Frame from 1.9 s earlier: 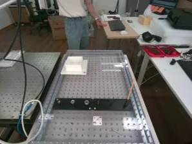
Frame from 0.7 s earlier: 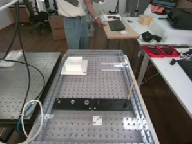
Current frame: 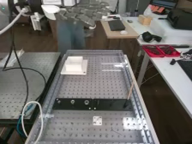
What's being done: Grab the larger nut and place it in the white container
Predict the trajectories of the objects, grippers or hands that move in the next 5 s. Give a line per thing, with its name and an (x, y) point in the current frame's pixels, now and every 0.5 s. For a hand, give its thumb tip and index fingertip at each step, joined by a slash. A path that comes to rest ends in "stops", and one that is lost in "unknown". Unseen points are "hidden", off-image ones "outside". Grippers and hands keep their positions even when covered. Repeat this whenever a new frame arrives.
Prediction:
five-fingered robot hand: (85, 9)/(108, 5) (73, 34)/(95, 32) (66, 58)/(87, 61) (66, 76)/(84, 82) (66, 89)/(81, 95) (67, 94)/(76, 99) (68, 98)/(74, 100) (70, 98)/(75, 100) (71, 99)/(76, 100) (71, 100)/(76, 101) (71, 100)/(75, 101)
human hand (black glove) on the left: outside outside (68, 3)/(72, 6) (68, 9)/(72, 12) (68, 14)/(72, 16) (69, 16)/(73, 18) (70, 18)/(74, 20) (70, 18)/(75, 21) (71, 19)/(75, 21) stops
human hand (bare) on the right: outside outside outside outside (70, 9)/(71, 13) (70, 8)/(72, 12) (70, 7)/(71, 10) (69, 5)/(71, 8) stops

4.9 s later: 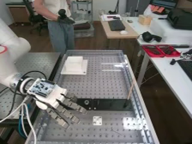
five-fingered robot hand: (71, 100)/(75, 101) (70, 101)/(74, 102) (71, 101)/(75, 102) (71, 101)/(75, 102) (71, 101)/(75, 102) (71, 101)/(75, 102) (71, 101)/(75, 101) (73, 95)/(77, 97) (75, 82)/(79, 84) (76, 64)/(81, 65) (78, 51)/(83, 51)
human hand (black glove) on the left: (71, 19)/(75, 22) (71, 20)/(75, 23) (71, 20)/(75, 23) (71, 21)/(75, 23) (71, 21)/(75, 24) (71, 21)/(75, 24) (72, 21)/(76, 24) (72, 17)/(77, 20) (73, 12)/(77, 14) (73, 11)/(77, 12) (74, 10)/(78, 11)

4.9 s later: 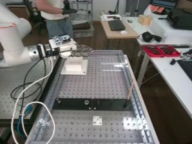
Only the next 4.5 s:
five-fingered robot hand: (78, 50)/(83, 50) (77, 54)/(84, 54) (78, 49)/(89, 47) (81, 45)/(96, 43) (90, 40)/(106, 41) (95, 36)/(111, 40) (96, 36)/(113, 40) (96, 35)/(113, 39) (94, 32)/(111, 35) (92, 29)/(109, 31)
human hand (black glove) on the left: (74, 10)/(78, 11) (73, 10)/(78, 12) (73, 5)/(78, 7) outside outside outside outside outside outside outside
human hand (bare) on the right: outside outside outside (96, 22)/(101, 22) (105, 25)/(111, 23) (111, 27)/(117, 23) (112, 26)/(117, 23) (112, 26)/(117, 22) outside outside

